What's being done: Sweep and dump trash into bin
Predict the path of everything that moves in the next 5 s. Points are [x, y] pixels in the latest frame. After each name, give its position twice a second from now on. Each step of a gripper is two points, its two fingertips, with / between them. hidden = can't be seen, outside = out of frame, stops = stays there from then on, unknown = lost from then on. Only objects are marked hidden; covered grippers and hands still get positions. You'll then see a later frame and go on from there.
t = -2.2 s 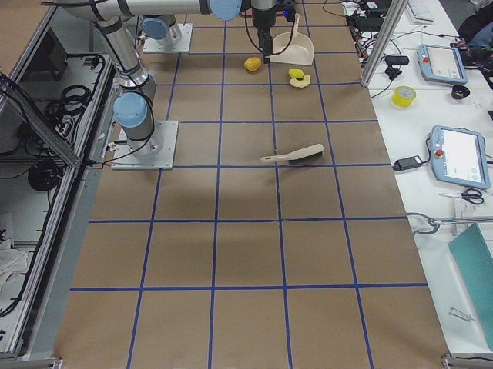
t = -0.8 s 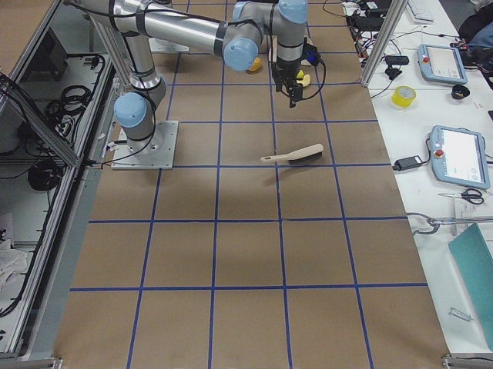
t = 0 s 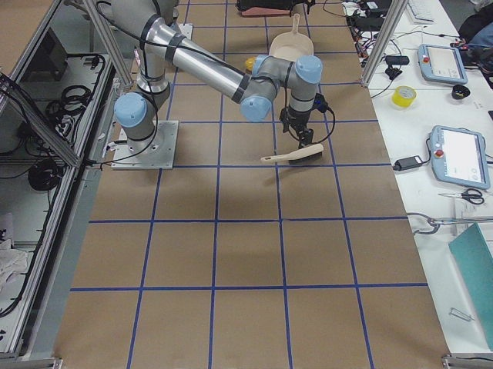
beige hand brush with black bristles: [297, 155] [297, 155] [297, 155] [297, 155] [295, 155] [295, 150] [297, 132] [295, 114] [290, 95] [288, 87] [287, 79]
robot's left gripper: [307, 15]/[291, 17] [304, 27]/[289, 28] [302, 33]/[287, 33] [301, 36]/[286, 36] [300, 39]/[287, 39] [297, 40]/[291, 40] stops
robot's right gripper: [286, 133]/[300, 148] [282, 145]/[295, 160] [277, 150]/[289, 166] [270, 150]/[280, 167] [271, 157]/[275, 164] [272, 158]/[275, 163] [276, 140]/[278, 144] [272, 112]/[274, 116] [268, 94]/[269, 98] [266, 84]/[267, 88] [269, 78]/[269, 81]

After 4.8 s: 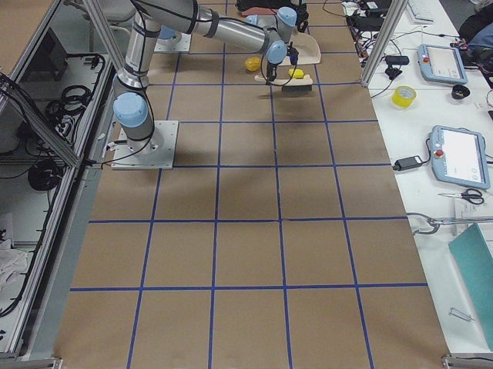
beige hand brush with black bristles: [287, 83] [287, 74] [286, 64] [284, 58] [280, 52] [270, 58] [260, 65] [250, 71] [251, 64] [252, 56] [253, 48]
beige dustpan: [298, 47] [298, 47] [297, 47] [297, 46] [295, 46] [284, 45] [272, 44] [261, 43] stops
yellow sponge piece: [296, 74] [297, 65] [298, 57] hidden hidden hidden hidden [259, 46] [258, 44] [258, 42] [257, 40]
pale yellow curved peel: [300, 81] hidden hidden hidden hidden hidden hidden [262, 52] [263, 49] [264, 47] [266, 45]
robot's left gripper: [295, 40]/[294, 40] [295, 40]/[293, 40] [293, 41]/[292, 41] [293, 41]/[292, 41] [292, 39]/[291, 39] [284, 33]/[282, 33] [266, 35]/[265, 35] [261, 36]/[260, 36] stops
robot's right gripper: [267, 81]/[268, 85] [269, 73]/[269, 77] [268, 61]/[267, 65] [265, 50]/[264, 53] [264, 47]/[264, 50] [267, 52]/[266, 55] [246, 65]/[246, 69] [230, 68]/[230, 72] [230, 67]/[229, 70] [234, 54]/[233, 57] [236, 44]/[235, 47]

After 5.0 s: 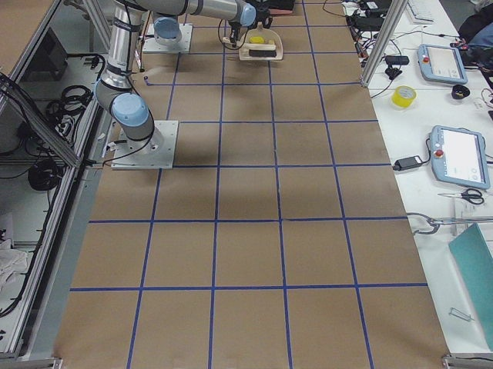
beige hand brush with black bristles: [253, 48] [255, 51] [265, 54] [282, 71] [301, 103] [306, 125] [306, 143] [304, 146] [302, 149] [300, 152] [297, 153]
beige dustpan: [261, 43] [263, 41] [268, 36] [271, 33] hidden hidden hidden hidden hidden hidden hidden
yellow sponge piece: [257, 40] [259, 38] [263, 34] [266, 32] hidden hidden hidden hidden hidden hidden hidden
pale yellow curved peel: [266, 45] [268, 43] [272, 39] [274, 36] hidden hidden hidden hidden hidden hidden hidden
robot's left gripper: [261, 35]/[260, 35] [263, 33]/[261, 33] [266, 30]/[265, 30] [271, 19]/[270, 19] outside outside outside outside outside outside outside
robot's right gripper: [236, 44]/[235, 47] [237, 46]/[236, 49] [244, 52]/[243, 54] [262, 59]/[262, 63] [279, 98]/[279, 103] [283, 127]/[283, 133] [282, 140]/[282, 145] [280, 146]/[280, 151] [276, 147]/[276, 152] stops

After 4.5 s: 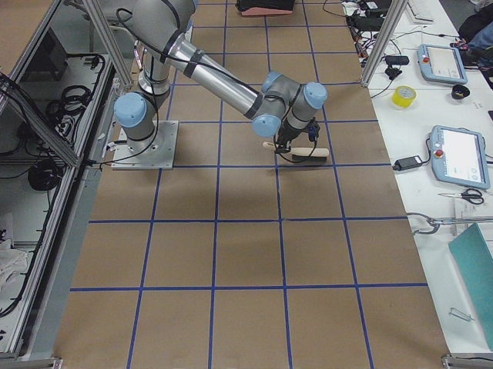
beige dustpan: hidden hidden [291, 1] [298, 17] [307, 37] [305, 44] [299, 47] stops
robot's left gripper: outside outside outside [299, 5]/[298, 6] [304, 28]/[303, 28] [301, 38]/[299, 38] [299, 39]/[298, 39] [300, 38]/[293, 39] [300, 24]/[287, 25] [291, 6]/[279, 9] outside
robot's right gripper: [276, 146]/[277, 153] [277, 144]/[277, 156] [283, 138]/[283, 153] [291, 103]/[294, 121] [285, 64]/[291, 79] [277, 53]/[282, 68] [272, 52]/[277, 67] [272, 51]/[273, 66] [271, 52]/[272, 68] stops

